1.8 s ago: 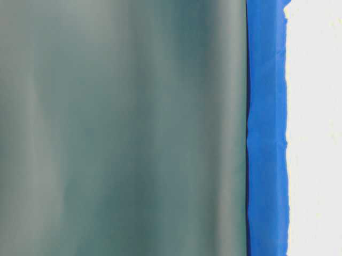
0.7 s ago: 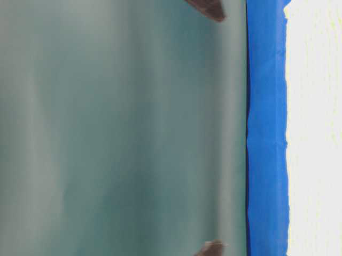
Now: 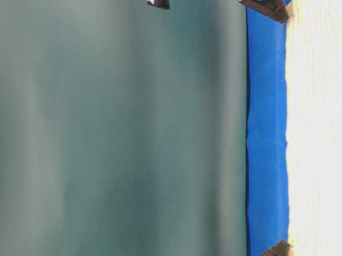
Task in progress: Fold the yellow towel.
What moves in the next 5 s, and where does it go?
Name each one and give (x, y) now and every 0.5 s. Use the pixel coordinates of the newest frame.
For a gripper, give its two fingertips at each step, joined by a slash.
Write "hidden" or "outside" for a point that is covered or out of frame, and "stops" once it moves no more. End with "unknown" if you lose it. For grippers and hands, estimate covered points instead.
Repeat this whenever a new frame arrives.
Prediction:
yellow checked towel: (315, 128) (314, 128) (312, 128) (304, 128) (308, 126) (322, 111) (331, 107) (335, 121) (336, 125) stops
left gripper: (292, 246)/(286, 243) (291, 243)/(289, 241) (281, 246)/(278, 244) (268, 250)/(265, 247) outside outside outside outside outside outside outside
right gripper: (283, 22)/(289, 18) (287, 22)/(291, 19) (276, 23)/(280, 20) (262, 22)/(266, 18) (260, 9)/(264, 5) outside outside outside outside outside outside

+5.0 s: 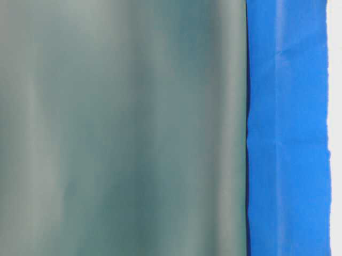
yellow checked towel: (336, 125) (336, 125) (335, 125) (301, 126) (282, 127) (279, 136) (273, 129) (270, 86) (268, 42) (280, 55) (293, 84)
left gripper: outside outside outside outside outside outside (248, 237)/(242, 232) outside outside outside (329, 55)/(321, 50)
right gripper: outside outside outside outside outside (210, 20)/(214, 16) (198, 45)/(201, 42) (192, 54)/(195, 51) (186, 62)/(189, 60) (196, 82)/(199, 79) (208, 107)/(211, 104)

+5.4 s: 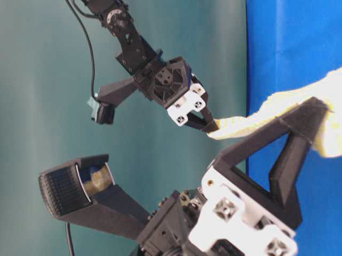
yellow checked towel: (299, 116) (297, 120) (300, 129) (304, 138) (305, 140) (305, 140) (305, 140) (305, 139) (303, 140) (299, 141) (297, 140)
left gripper: (325, 105)/(319, 100) (335, 109)/(327, 104) (283, 160)/(276, 155) (231, 211)/(226, 205) (226, 206)/(220, 202) (251, 191)/(248, 188) (271, 177)/(268, 176) (271, 170)/(269, 168) (264, 170)/(262, 168) (255, 168)/(253, 166) (250, 167)/(249, 165)
right gripper: (215, 132)/(219, 129) (218, 138)/(221, 134) (201, 109)/(205, 106) (184, 81)/(189, 78) (195, 83)/(201, 80) (237, 101)/(242, 98) (266, 112)/(269, 109) (269, 112)/(272, 109) (265, 110)/(268, 108) (256, 108)/(259, 106) (248, 107)/(252, 104)

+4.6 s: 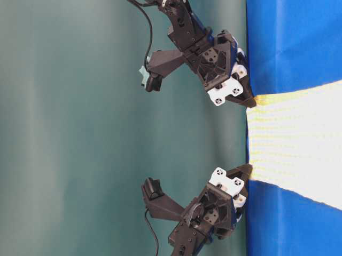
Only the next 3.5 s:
yellow checked towel: (298, 141) (298, 140) (304, 141) (313, 141) (323, 143) (323, 143) (323, 139) (323, 137)
left gripper: (252, 167)/(250, 165) (254, 169)/(252, 167) (268, 176)/(266, 173) (290, 183)/(287, 180) (323, 196)/(318, 191) (324, 198)/(319, 192) (308, 208)/(294, 198) (296, 217)/(275, 202)
right gripper: (253, 108)/(256, 105) (251, 105)/(255, 102) (264, 98)/(268, 95) (283, 91)/(287, 86) (308, 88)/(314, 82) (310, 88)/(317, 81) (302, 89)/(310, 83) (296, 90)/(305, 84)

